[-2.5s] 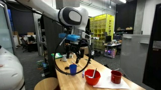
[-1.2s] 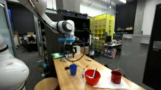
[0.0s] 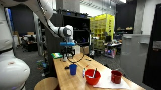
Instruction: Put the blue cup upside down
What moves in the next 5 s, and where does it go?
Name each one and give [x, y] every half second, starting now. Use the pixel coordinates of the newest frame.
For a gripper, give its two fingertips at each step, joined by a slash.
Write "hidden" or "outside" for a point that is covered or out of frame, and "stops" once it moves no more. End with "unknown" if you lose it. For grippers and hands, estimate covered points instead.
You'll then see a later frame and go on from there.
blue cup: [73, 69] [73, 69] [73, 69] [73, 69] [73, 70] [72, 70] [73, 69] [74, 67] [76, 65] stops
gripper: [72, 59]/[64, 59] [73, 61]/[65, 61] [73, 65]/[66, 64] [73, 67]/[65, 66] [72, 69]/[65, 68] [69, 70]/[68, 70] [70, 69]/[69, 69] [73, 67]/[72, 67] [75, 66]/[75, 66] [73, 65]/[73, 65] [76, 65]/[76, 65]

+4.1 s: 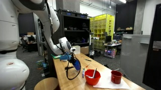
blue cup: [77, 65] [77, 65] [77, 65] [78, 66] [79, 65] [81, 63] [83, 60] [80, 57] [73, 55] [72, 49] [72, 51]
gripper: [75, 66]/[75, 66] [73, 65]/[73, 65] [77, 66]/[76, 65] [77, 66]/[76, 66] [76, 66]/[76, 66] [76, 66]/[76, 66] [80, 63]/[80, 63] [80, 57]/[79, 57] [71, 57]/[71, 57] [71, 49]/[71, 48] [71, 50]/[71, 49]

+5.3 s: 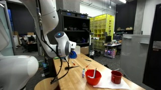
blue cup: [73, 55] [74, 63] [76, 69] [78, 69] [78, 68] [78, 68] [79, 68] [81, 68] stops
gripper: [72, 53]/[72, 53] [74, 61]/[73, 61] [75, 67]/[75, 67] [77, 70]/[74, 68] [78, 70]/[73, 66] [76, 69]/[71, 65] [76, 65]/[71, 62] [75, 65]/[69, 63] [80, 61]/[73, 62] [81, 61]/[74, 61] [82, 61]/[75, 61]

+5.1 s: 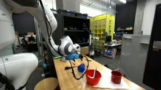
gripper: [82, 60]/[75, 61] [83, 60]/[76, 61] [84, 61]/[76, 62] [84, 61]/[76, 62] [83, 61]/[76, 62] [82, 61]/[74, 62] [82, 61]/[75, 62] [82, 60]/[75, 61] [82, 61]/[75, 61] [81, 62]/[74, 61] [82, 64]/[75, 64]

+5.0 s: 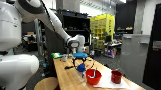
blue cup: [81, 68] [82, 67] [84, 66] [83, 64] [81, 61] [79, 58] [78, 56] hidden hidden hidden [79, 55]
red bowl: [93, 77] [95, 77] [99, 75] stops
dark red mug: [116, 77] [117, 77] [120, 78] stops
white paper towel: [110, 80] [111, 80] [114, 80] stops
marker with purple and green ends: [84, 73] [84, 73] [87, 74] stops
black and white pen: [95, 73] [96, 73] [100, 72] stops
gripper: [82, 64]/[75, 64] [85, 66]/[79, 66] [87, 65]/[82, 66] [86, 63]/[81, 63] [83, 58]/[78, 58] [81, 55]/[76, 55] [81, 53]/[76, 54] [80, 56]/[75, 56] [80, 56]/[75, 57] [80, 57]/[75, 57] [81, 56]/[76, 57]

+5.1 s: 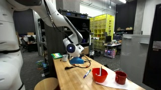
marker with purple and green ends: [87, 74] [87, 74] [87, 74] [87, 74] [87, 74] [87, 73] [84, 72] [79, 71] stops
gripper: [82, 56]/[76, 56] [83, 56]/[77, 56] [83, 56]/[77, 55] [82, 59]/[77, 58] [83, 59]/[78, 59] [85, 59]/[80, 58] [82, 59]/[77, 59] [83, 59]/[79, 59] [84, 58]/[80, 58] [85, 57]/[80, 57] [85, 57]/[80, 57]

